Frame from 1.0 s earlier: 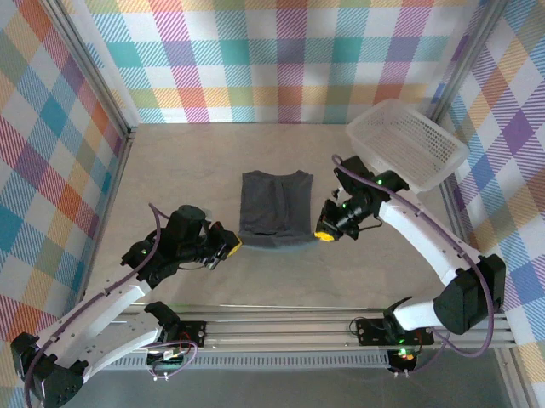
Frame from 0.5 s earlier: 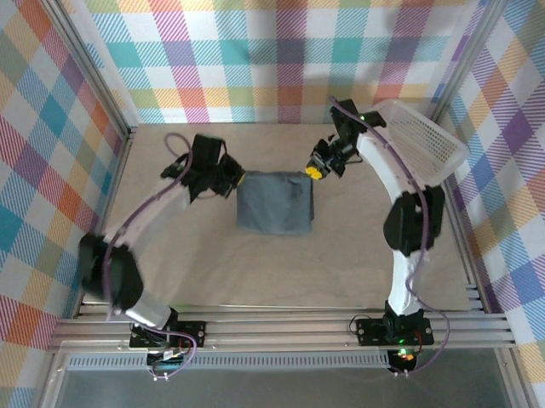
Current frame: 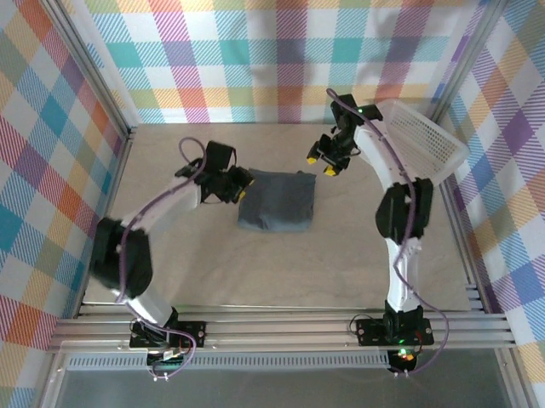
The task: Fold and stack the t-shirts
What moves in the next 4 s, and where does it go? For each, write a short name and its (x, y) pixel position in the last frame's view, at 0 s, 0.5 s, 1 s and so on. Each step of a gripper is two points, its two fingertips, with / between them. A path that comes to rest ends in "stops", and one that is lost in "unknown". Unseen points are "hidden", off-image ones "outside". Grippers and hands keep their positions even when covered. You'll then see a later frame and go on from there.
dark gray t-shirt: (277, 201) (277, 200) (262, 190) (232, 170) (211, 161) (191, 152) (182, 148) stops
robot's left gripper: (244, 191)/(252, 181) (286, 238)/(293, 221) (296, 217)/(297, 216) (214, 182)/(214, 181) (200, 163)/(200, 162) (190, 172)/(197, 147) (148, 211)/(174, 192) (156, 219)/(184, 210) (167, 207)/(195, 201)
robot's right gripper: (311, 163)/(324, 171) (322, 222)/(334, 233) (322, 219)/(333, 229) (323, 213)/(334, 223) (321, 207)/(331, 217) (318, 196)/(338, 213) (358, 202)/(388, 208) (369, 199)/(398, 204) (364, 198)/(393, 200)

